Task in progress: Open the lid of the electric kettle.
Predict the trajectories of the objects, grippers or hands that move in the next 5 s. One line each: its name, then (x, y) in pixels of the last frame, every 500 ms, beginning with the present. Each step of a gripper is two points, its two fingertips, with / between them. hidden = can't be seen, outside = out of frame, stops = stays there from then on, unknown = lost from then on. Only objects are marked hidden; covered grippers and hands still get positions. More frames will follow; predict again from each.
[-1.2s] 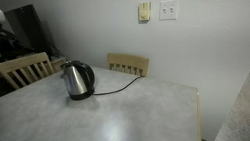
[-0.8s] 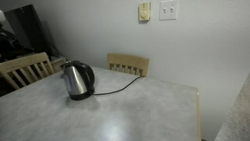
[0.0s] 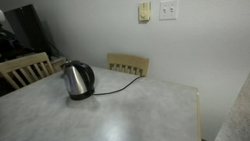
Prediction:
gripper: outside outside (19, 89)/outside (42, 70)/(17, 71) (57, 57)/(34, 59) (64, 59)/(44, 59) (64, 57)/(44, 57) (68, 46)/(48, 47) (74, 43)/(61, 44) (77, 42)/(74, 42) (81, 47)/(81, 47)

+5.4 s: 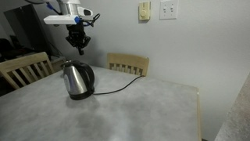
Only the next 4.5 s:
black kettle lid: (71, 63) (71, 63) (71, 63) (71, 63) (71, 63) (71, 61) (71, 58) stops
gripper: (83, 55)/(83, 55) (82, 60)/(82, 60) (83, 63)/(83, 63) (82, 63)/(82, 63) (82, 63)/(82, 63) (82, 63)/(82, 63) (82, 64)/(82, 64) (82, 64)/(82, 64) (80, 58)/(80, 58) (76, 48)/(76, 48)

